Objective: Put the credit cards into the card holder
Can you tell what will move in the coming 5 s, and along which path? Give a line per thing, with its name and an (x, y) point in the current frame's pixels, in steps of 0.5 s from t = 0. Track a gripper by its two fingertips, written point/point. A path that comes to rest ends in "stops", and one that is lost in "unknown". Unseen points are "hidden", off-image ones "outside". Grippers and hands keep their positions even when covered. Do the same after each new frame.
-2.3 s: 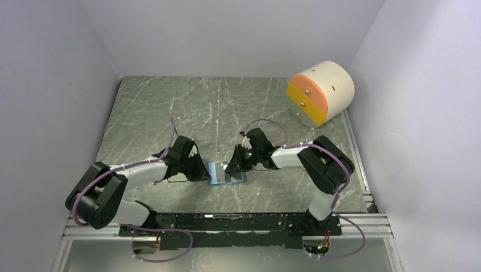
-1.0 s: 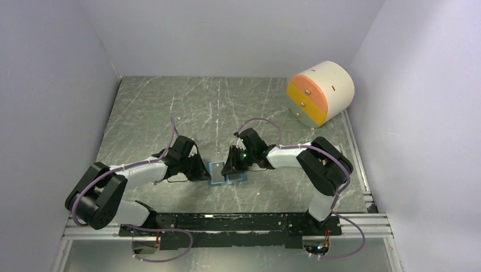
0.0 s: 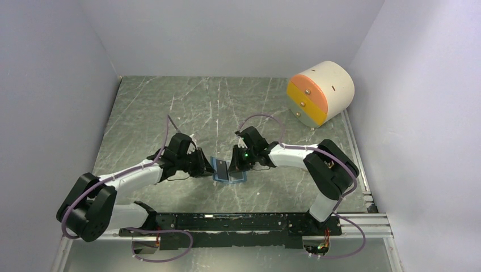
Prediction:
robot's right gripper: (229, 171)/(230, 171) (229, 172)/(230, 172) (227, 172)/(228, 172) (227, 172)/(230, 172) (228, 172)/(230, 172) (228, 172)/(230, 172) (228, 167)/(231, 167) (230, 156)/(236, 156) (250, 140)/(258, 139) (289, 130)/(304, 129) (310, 142)/(326, 140)

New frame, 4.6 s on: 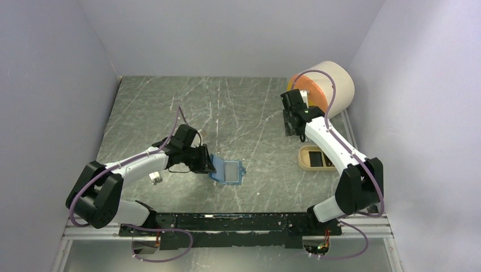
dark credit card: (316, 159) (316, 159) (316, 159) (316, 159) (316, 159) (316, 158) (316, 154) (312, 147) (303, 137) (285, 129) (260, 136)
robot's right gripper: (295, 132)/(311, 131) (313, 144)/(328, 141) (320, 152)/(333, 148) (326, 154)/(336, 150) (329, 155)/(336, 152) (331, 154)/(334, 153) (331, 150)/(333, 150) (325, 151)/(325, 151) (313, 145)/(313, 145) (294, 123)/(294, 123) (258, 131)/(258, 131)

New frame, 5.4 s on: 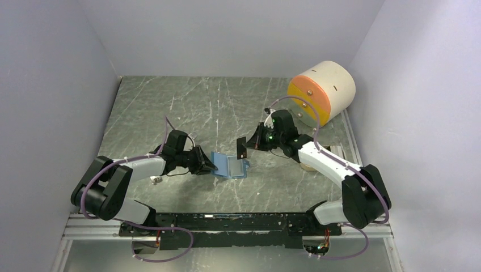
dark credit card: (241, 148) (236, 155) (236, 162) (238, 164) (235, 165) (232, 167) (230, 169) (224, 170) stops
robot's left gripper: (216, 170)/(217, 169) (213, 174)/(214, 173) (210, 176)/(212, 175) (210, 177)/(210, 177) (211, 178)/(212, 178) stops
robot's right gripper: (245, 145)/(245, 145) (240, 153)/(240, 153) (241, 159)/(241, 159) (242, 161)/(242, 161) (238, 161)/(238, 161) (236, 164)/(236, 164) (232, 167)/(232, 167) (228, 167)/(228, 167) (225, 168)/(225, 168) (225, 166)/(230, 167) (224, 168)/(231, 168)

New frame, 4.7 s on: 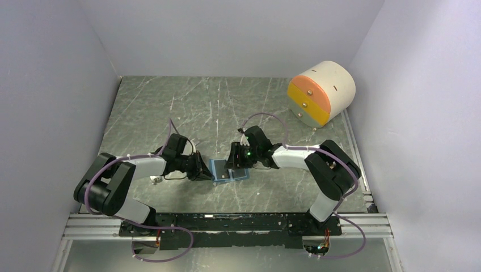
robot's left gripper: (214, 178)/(214, 178) (215, 177)/(215, 177) (214, 176)/(216, 176) (216, 171)/(218, 170) (219, 168)/(220, 168) (219, 166)/(219, 166) (220, 167)/(221, 166) (223, 167)/(223, 166) stops
robot's right gripper: (225, 167)/(232, 167) (223, 169)/(229, 169) (224, 171)/(228, 171) (231, 165)/(235, 165) (233, 167)/(236, 166) (229, 169)/(232, 168) (228, 170)/(231, 170) (227, 170)/(230, 170) (227, 170)/(230, 169) (236, 169)/(241, 168) (243, 165)/(249, 165)

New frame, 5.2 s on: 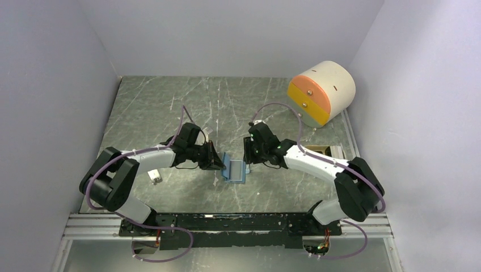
blue card holder: (234, 170) (233, 172) (232, 178) stops
robot's left gripper: (225, 168)/(225, 168) (223, 169)/(223, 169) (219, 175)/(219, 175) stops
robot's right gripper: (245, 159)/(252, 158) (281, 135)/(293, 134) (314, 142)/(327, 139) (325, 153)/(336, 149) (326, 157)/(336, 152) (329, 157)/(337, 153) stops

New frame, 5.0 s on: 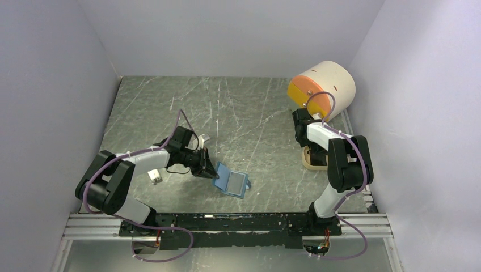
blue card holder: (231, 181) (231, 181) (231, 181) (231, 181) (231, 181) (231, 181) (233, 174) (235, 171) (236, 172) (234, 174) (232, 176)
dark credit card: (318, 158) (318, 158) (318, 157) (317, 156) (313, 152) (300, 141) (276, 136) (252, 145) (232, 159) (234, 166) (236, 172)
robot's left gripper: (218, 177)/(218, 177) (218, 176)/(218, 176) (218, 176)/(218, 176) (219, 176)/(219, 176) (219, 177)/(219, 177) (219, 177)/(219, 177) (221, 170)/(221, 170) (224, 168)/(224, 168) (220, 175)/(221, 175) (217, 179)/(218, 179) (217, 180)/(217, 180)
robot's right gripper: (330, 153)/(337, 150) (332, 156)/(341, 153) (335, 155)/(339, 154) (337, 154)/(339, 153) (326, 150)/(326, 150) (315, 140)/(315, 140) (278, 131)/(278, 131) (250, 139)/(250, 139) (237, 158)/(237, 158) (242, 168)/(242, 168) (240, 172)/(240, 172)

